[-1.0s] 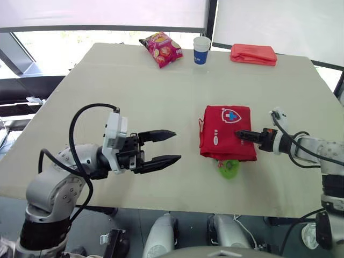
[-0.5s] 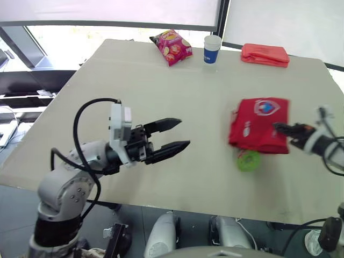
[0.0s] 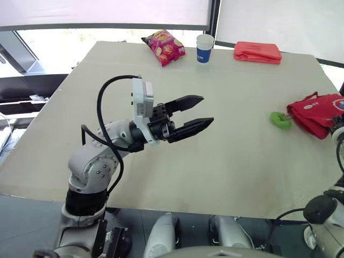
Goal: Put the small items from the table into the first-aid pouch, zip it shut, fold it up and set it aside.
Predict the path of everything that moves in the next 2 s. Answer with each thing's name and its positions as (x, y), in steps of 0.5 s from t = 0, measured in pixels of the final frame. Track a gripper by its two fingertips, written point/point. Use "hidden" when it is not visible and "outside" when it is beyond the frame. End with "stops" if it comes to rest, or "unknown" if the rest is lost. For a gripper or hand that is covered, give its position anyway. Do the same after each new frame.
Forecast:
red first-aid pouch with green ring pull: (319, 114) (327, 118) (314, 124) stops
left gripper: (204, 98)/(214, 119) (209, 97)/(218, 118) (198, 102)/(205, 122) (186, 102)/(197, 118) (173, 101)/(188, 114)
right gripper: (335, 118)/(336, 120) (341, 124)/(341, 127) (325, 128)/(324, 131) (297, 119)/(288, 128) (269, 110)/(252, 125)

